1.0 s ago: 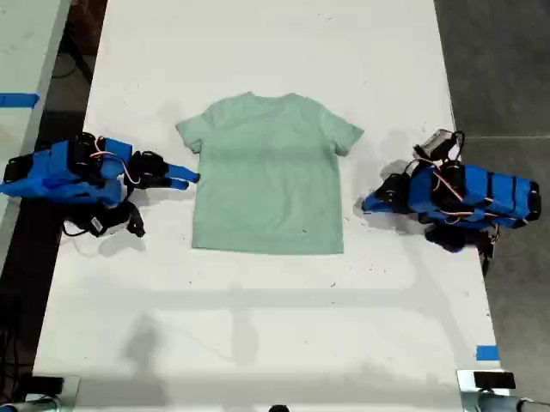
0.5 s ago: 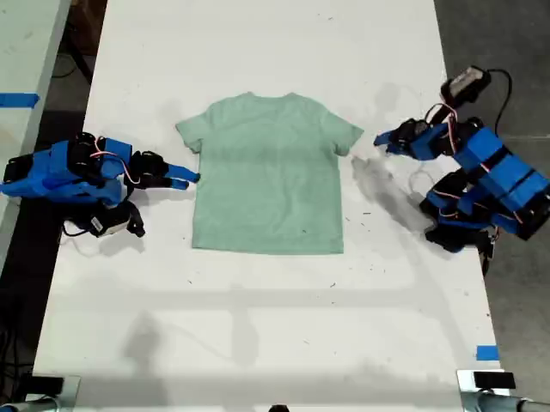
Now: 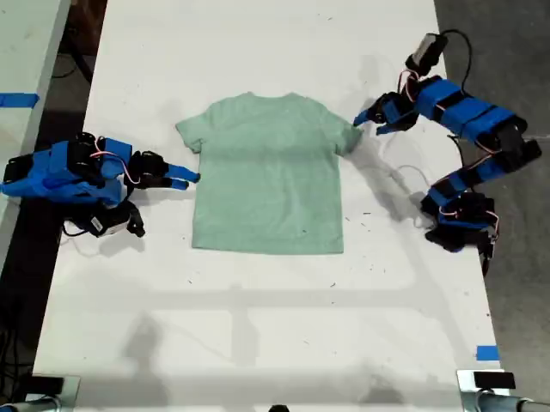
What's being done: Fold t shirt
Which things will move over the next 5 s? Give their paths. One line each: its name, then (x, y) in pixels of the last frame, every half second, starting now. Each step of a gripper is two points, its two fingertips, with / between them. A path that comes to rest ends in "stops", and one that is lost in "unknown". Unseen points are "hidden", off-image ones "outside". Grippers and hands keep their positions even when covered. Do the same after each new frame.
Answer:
robot's right gripper: (375, 123)/(390, 131) (367, 128)/(371, 130) (300, 139)/(302, 140) (357, 121)/(358, 121) (365, 194)/(365, 194) (367, 216)/(373, 218) stops

